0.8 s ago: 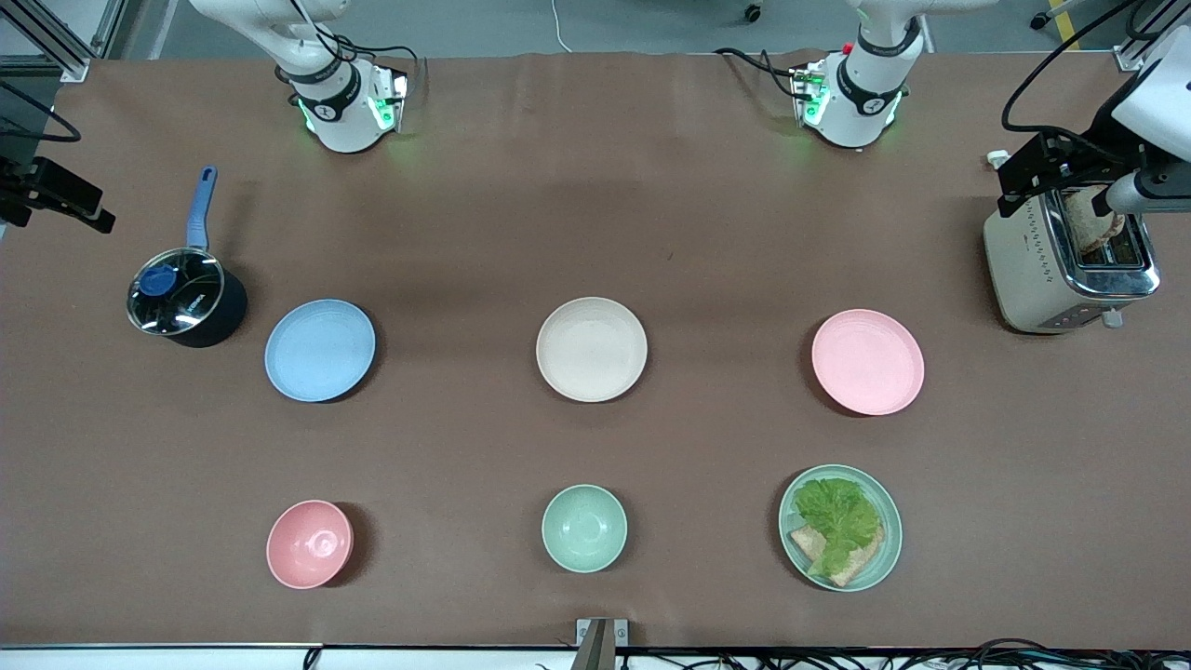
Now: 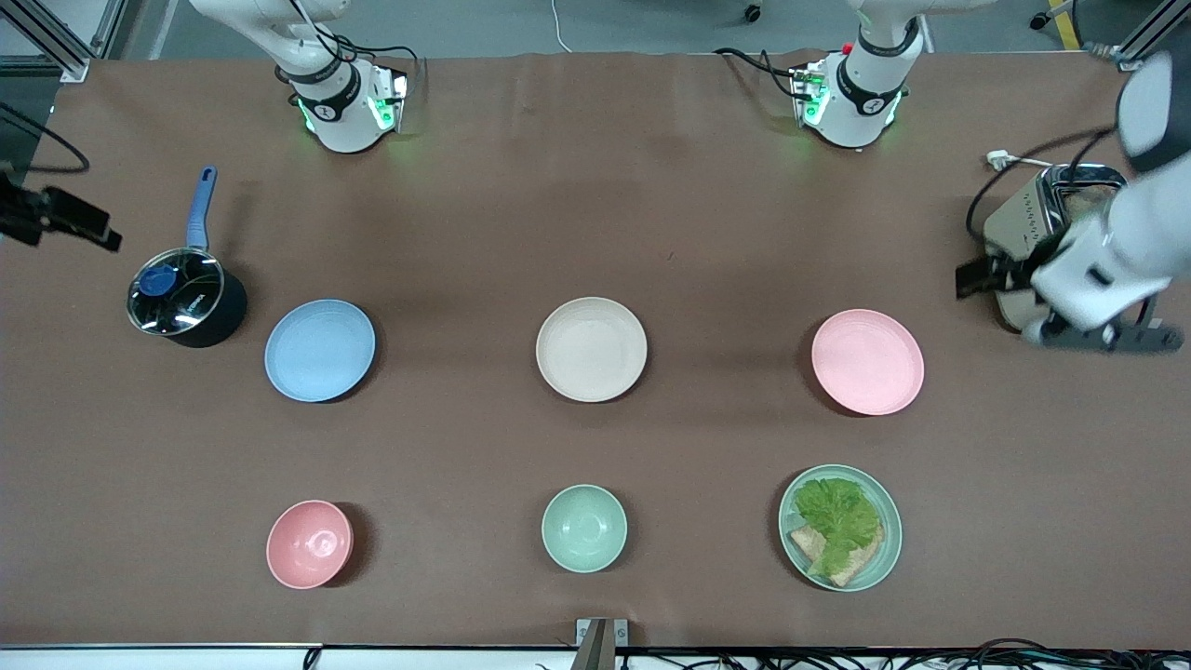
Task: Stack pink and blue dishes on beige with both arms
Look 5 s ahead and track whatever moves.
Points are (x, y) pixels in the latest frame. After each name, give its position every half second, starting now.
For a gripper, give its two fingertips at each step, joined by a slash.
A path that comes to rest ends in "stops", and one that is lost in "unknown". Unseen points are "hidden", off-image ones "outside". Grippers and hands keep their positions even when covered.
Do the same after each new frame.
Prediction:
pink plate: (867, 361) (867, 361) (867, 361) (867, 361) (864, 368) (790, 353) (653, 345) (610, 353) (597, 349) stops
blue plate: (320, 350) (320, 350) (320, 350) (320, 350) (320, 350) (324, 346) (267, 362) (333, 378) (434, 361) (493, 354) (548, 349)
robot's left gripper: (961, 293)/(1033, 298) (944, 378)/(994, 391) (910, 380)/(942, 396) (905, 383)/(918, 390) (910, 389)/(912, 390) (847, 373)/(849, 374) (709, 353)/(712, 353) (659, 355)/(661, 355) (647, 348)/(650, 348) (635, 354)/(666, 356) (737, 372)/(800, 372)
robot's right gripper: (43, 239)/(116, 244) (159, 327)/(210, 323) (219, 365)/(253, 354) (250, 362)/(278, 351) (273, 355)/(288, 349) (283, 351)/(284, 350) (219, 361)/(221, 361) (271, 370)/(273, 370) (378, 351)/(381, 351) (458, 333)/(460, 333) (518, 322)/(520, 322)

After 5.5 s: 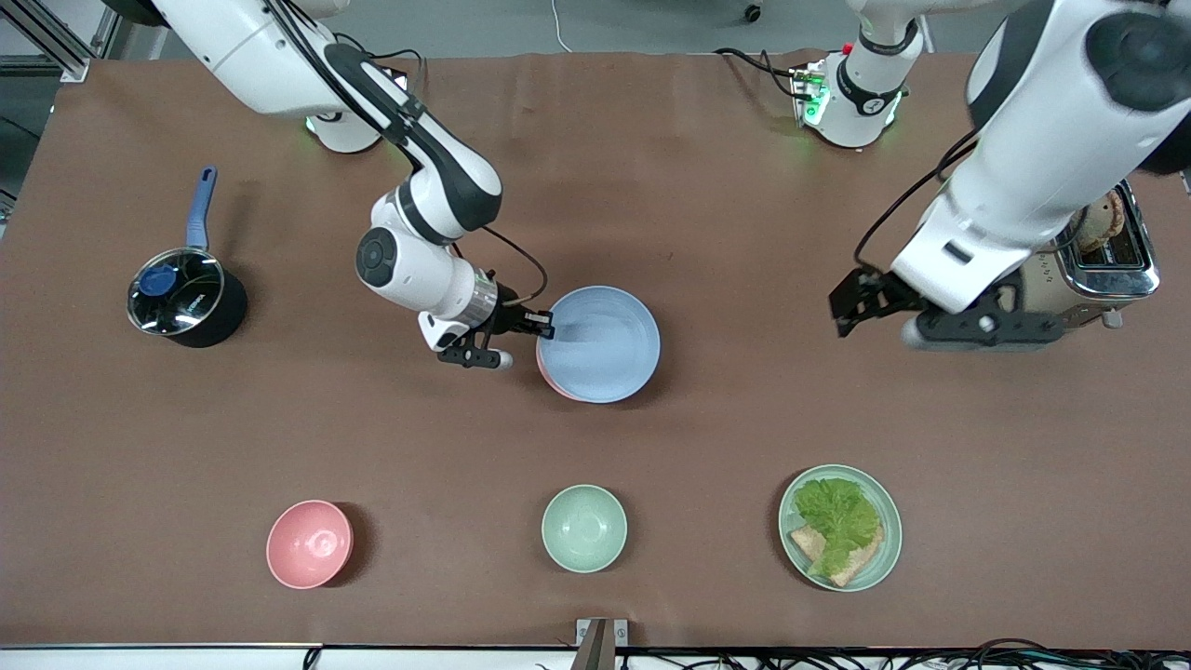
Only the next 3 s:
robot's left gripper: (845, 328)/(920, 330) (914, 274)/(997, 274) (976, 253)/(1066, 256) (988, 209)/(1075, 212) (987, 198)/(1072, 203) (985, 206)/(1069, 212) (977, 206)/(1059, 213)
robot's right gripper: (549, 333)/(551, 334) (549, 329)/(556, 329) (525, 337)/(556, 340) (348, 353)/(396, 363) (148, 300)/(202, 317) (27, 234)/(98, 252) (6, 219)/(83, 232)

